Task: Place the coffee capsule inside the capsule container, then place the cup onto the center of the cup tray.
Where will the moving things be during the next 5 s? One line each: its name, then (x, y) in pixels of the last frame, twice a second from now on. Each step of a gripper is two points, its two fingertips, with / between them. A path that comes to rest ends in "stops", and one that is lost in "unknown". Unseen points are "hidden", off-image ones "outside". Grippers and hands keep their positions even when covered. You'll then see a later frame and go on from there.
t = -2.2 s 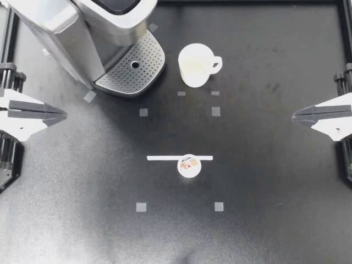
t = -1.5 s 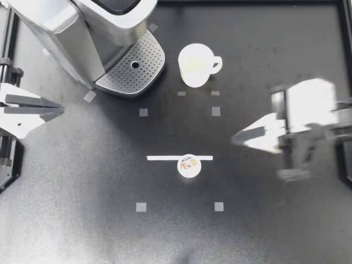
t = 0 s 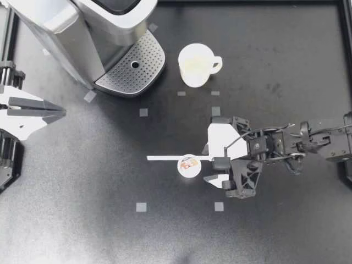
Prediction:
white coffee capsule with red label: (189, 166) (189, 166) (188, 167) (187, 167) (189, 166) (197, 162) (206, 158) (210, 157) (211, 157) (210, 156) (208, 156)
robot's left gripper: (63, 112)/(63, 116) (63, 112)/(62, 116) (63, 112)/(63, 116) (63, 112)/(63, 116) (63, 112)/(63, 116) (74, 111)/(74, 115) (135, 79)/(136, 83) (141, 50)/(142, 54) (143, 46)/(144, 49) (141, 39)/(142, 42) (136, 25)/(137, 28)
robot's right gripper: (207, 185)/(206, 147) (200, 186)/(199, 148) (193, 187)/(192, 149) (187, 187)/(186, 149) (187, 183)/(186, 153) (186, 179)/(186, 153) (205, 168)/(207, 141) (211, 168)/(213, 141) stops

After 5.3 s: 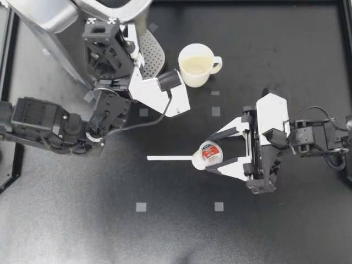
white coffee capsule with red label: (207, 156) (206, 155) (206, 155) (205, 155) (199, 151) (189, 100) (180, 21) (160, 9) (144, 10) (143, 9) (139, 9)
silver coffee machine lid: (114, 6) (111, 5) (108, 5) (105, 4) (99, 3) stops
robot's left gripper: (133, 18)/(133, 21) outside outside outside outside outside outside outside outside stops
robot's right gripper: (210, 167)/(211, 140) (210, 167)/(210, 140) (208, 167)/(209, 140) (207, 167)/(208, 139) (206, 166)/(206, 138) (194, 114)/(197, 82) (187, 31)/outside (160, 19)/outside (144, 24)/outside (144, 21)/outside (138, 21)/outside

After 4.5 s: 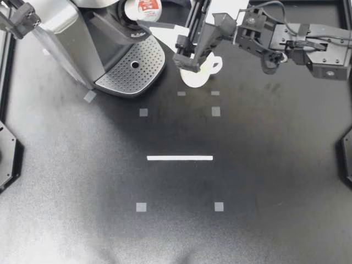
white coffee capsule with red label: (143, 9) (139, 9) (138, 10) (134, 10) (134, 10) (134, 10) (130, 7) hidden hidden hidden hidden
silver coffee machine lid: (96, 3) (96, 3) (96, 3) (96, 3) (96, 3) (96, 3) (99, 4) (111, 7) (113, 10) (117, 9) (117, 9)
robot's left gripper: outside outside outside outside outside outside outside outside outside (134, 6)/(136, 9) outside
robot's right gripper: (144, 21)/outside (138, 21)/outside (136, 25)/outside (132, 30)/outside (145, 31)/outside (189, 53)/(200, 16) (200, 53)/(211, 17) (202, 53)/(213, 16) (209, 57)/(219, 21) (217, 60)/(227, 24) (216, 63)/(225, 28)

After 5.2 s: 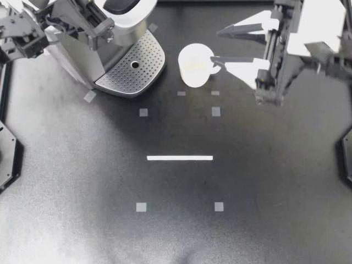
cream mug: (197, 65) (197, 65) (197, 65) (197, 65) (197, 65) (197, 65) (197, 65) (194, 64) (179, 61) (163, 57) (150, 54)
robot's left gripper: outside outside outside/(74, 0) outside/(65, 2) (64, 1)/(66, 4) (63, 2)/(65, 5) (62, 1)/(65, 4) (64, 1)/(66, 4) (65, 2)/(67, 5) (58, 3)/(60, 6) (57, 4)/(59, 6)
robot's right gripper: (215, 60)/(224, 26) (233, 56)/(238, 26) (231, 62)/(231, 36) (225, 70)/(225, 45) (222, 71)/(222, 47) (218, 73)/(218, 50) (217, 73)/(217, 55) (216, 67)/(216, 60) (208, 63)/(209, 59) (180, 57)/(180, 52) (170, 57)/(170, 53)

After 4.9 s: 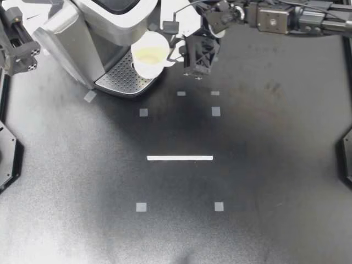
cream mug: (151, 54) (145, 52) (141, 52) (139, 53) (137, 53) stops
robot's left gripper: (57, 3)/(59, 6) (57, 4)/(59, 7) (57, 5)/(59, 8) (57, 5)/(60, 8) (60, 6)/(62, 9) outside outside outside outside outside outside
robot's right gripper: (171, 57)/(171, 53) (164, 55)/(164, 51) (161, 56)/(161, 51) (160, 65)/(162, 42) (160, 63)/(162, 38) (193, 76)/(196, 51) (211, 83)/(213, 72) (215, 87)/(216, 75) stops

